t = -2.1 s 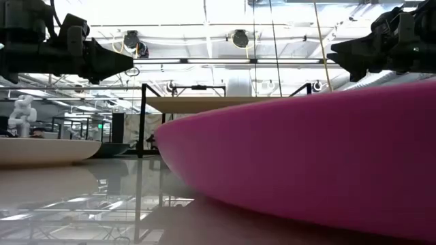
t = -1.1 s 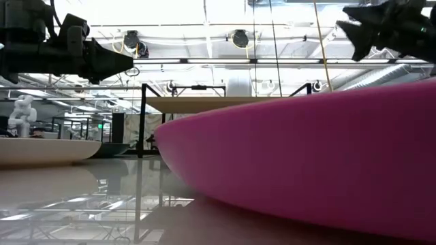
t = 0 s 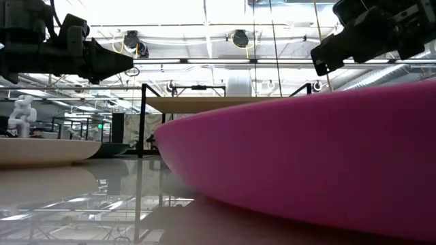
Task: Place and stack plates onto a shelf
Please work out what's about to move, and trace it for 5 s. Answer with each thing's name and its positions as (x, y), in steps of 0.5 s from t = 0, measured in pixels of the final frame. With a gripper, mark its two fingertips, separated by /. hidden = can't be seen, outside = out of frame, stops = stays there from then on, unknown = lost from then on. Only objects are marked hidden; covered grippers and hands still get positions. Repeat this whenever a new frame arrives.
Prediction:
pink plate: (327, 158) (327, 158) (327, 158) (371, 102) (257, 35) (201, 54) (191, 86) (193, 91) (189, 89) stops
robot's left gripper: (134, 64)/(134, 60) (134, 64)/(134, 60) (134, 64)/(134, 60) (134, 64)/(134, 60) (134, 64)/(134, 60) (134, 64)/(134, 60) (134, 64)/(134, 60) (134, 64)/(134, 60) (134, 64)/(134, 60) (134, 56)/(132, 47) (160, 22)/(158, 14)
robot's right gripper: (327, 44)/(312, 54) (356, 67)/(329, 83) (344, 141)/(328, 157) (322, 122)/(321, 123) (250, 13)/(250, 13) (212, 76)/(212, 76) (207, 99)/(207, 99) (201, 87)/(204, 95) outside/(233, 1) outside outside/(314, 6)

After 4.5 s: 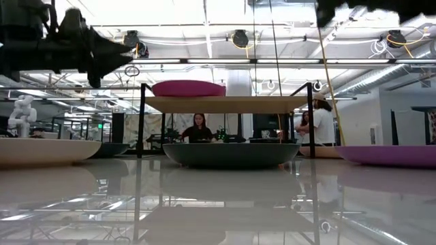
dark green plate: (231, 154) (231, 154) (231, 154) (231, 154) (229, 150) (217, 127) (197, 48) (186, 82) (185, 84) stops
robot's left gripper: (134, 56)/(132, 47) (160, 22)/(158, 14) (215, 78)/(212, 78) (212, 132)/(209, 137) (207, 158)/(204, 165) (212, 121)/(212, 122) (196, 48)/(196, 48) (185, 85)/(185, 85) (184, 87)/(183, 88) (186, 86)/(185, 89) (194, 83)/(193, 86)
robot's right gripper: outside outside/(314, 6) outside/(314, 14) (326, 1)/(313, 15) (325, 1)/(313, 16) (325, 1)/(313, 15) (323, 2)/(311, 17) stops

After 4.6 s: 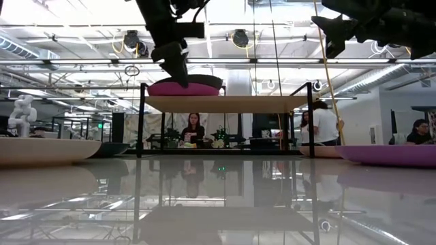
peach plate: (332, 152) (332, 152) (332, 152) (332, 152) (332, 152) (332, 152) (332, 152) (332, 152) (332, 152) (332, 152) (343, 133)
robot's left gripper: (189, 85)/(188, 88) (194, 83)/(193, 86) (195, 83)/(194, 86) (191, 81)/(192, 86) (184, 11)/(188, 10) outside outside (171, 7)/outside stops
robot's right gripper: (321, 4)/(310, 18) (321, 4)/(310, 18) (321, 4)/(310, 18) (321, 4)/(310, 18) (321, 5)/(310, 18) (312, 42)/(309, 50) (346, 122)/(346, 119) (336, 141)/(338, 137) (337, 147)/(340, 142) (342, 158)/(346, 154) (341, 142)/(341, 142)

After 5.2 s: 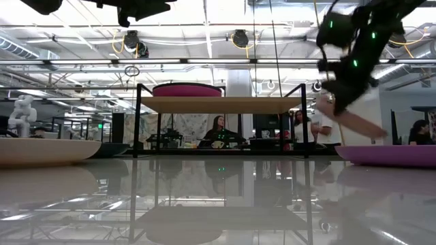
peach plate: (351, 120) (278, 69) (216, 60) (191, 72) (190, 81) (191, 86) stops
cream plate: (40, 152) (40, 152) (40, 152) (40, 152) (40, 152) (40, 152) (40, 152) (40, 152) (38, 152) (43, 148) (119, 84)
robot's left gripper: (172, 6)/outside (174, 1)/outside outside (154, 3)/outside (154, 3)/outside outside (158, 34)/(160, 25) (93, 107)/(100, 104) (63, 134)/(70, 139) (56, 156)/(57, 159) (116, 69)/(116, 69)
robot's right gripper: (335, 115)/(335, 115) (270, 40)/(271, 40) (209, 52)/(209, 52) (190, 70)/(190, 70) (194, 75)/(196, 75) (216, 22)/(217, 26) outside/(274, 1) (303, 10)/(297, 20) (304, 10)/(297, 20) (302, 12)/(297, 21) (301, 14)/(296, 22)

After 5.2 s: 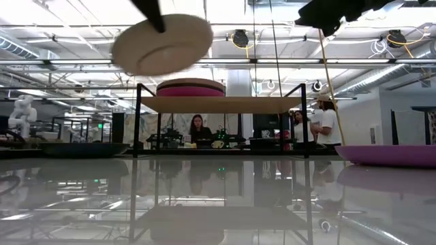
cream plate: (162, 45) (189, 56) (193, 73) (191, 81) stops
purple plate: (396, 155) (396, 155) (396, 155) (396, 155) (396, 155) (396, 155) (396, 155) (396, 155) (386, 155) (381, 154) (385, 142)
robot's left gripper: (164, 34)/(164, 34) (192, 54)/(192, 54) (195, 67)/(195, 68) (187, 51)/(189, 52) outside (187, 0)/outside (186, 1)/outside (186, 2)/outside (186, 2)/outside (186, 2)/outside (193, 15)/(197, 2)
robot's right gripper: (300, 15)/(295, 23) (300, 15)/(295, 23) (300, 15)/(295, 23) (297, 6)/(293, 15) outside/(315, 6) (377, 73)/(366, 80) (396, 134)/(386, 134) (407, 162)/(397, 160) (401, 161)/(398, 160) (396, 159)/(395, 159) (389, 134)/(389, 134)

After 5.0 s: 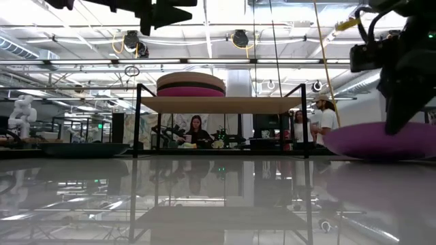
purple plate: (385, 142) (361, 109) (337, 76) (313, 43) (257, 38) (258, 86) (263, 91) (259, 91) stops
robot's left gripper: (193, 15)/(197, 2) (193, 14)/(198, 0) (193, 14)/(198, 0) (193, 14)/(198, 0) (193, 13)/(198, 1) (193, 16)/(197, 4) (193, 15)/(197, 3) (193, 15)/(197, 3) (193, 15)/(197, 3) (193, 16)/(197, 4) (189, 34)/(194, 24)
robot's right gripper: (389, 134)/(389, 134) (364, 107)/(364, 107) (340, 73)/(340, 73) (309, 30)/(309, 30) (259, 34)/(259, 34) (258, 81)/(258, 81) (266, 94)/(266, 94) (256, 90)/(256, 90) (252, 88)/(252, 88) (252, 76)/(251, 77) (271, 27)/(270, 33)

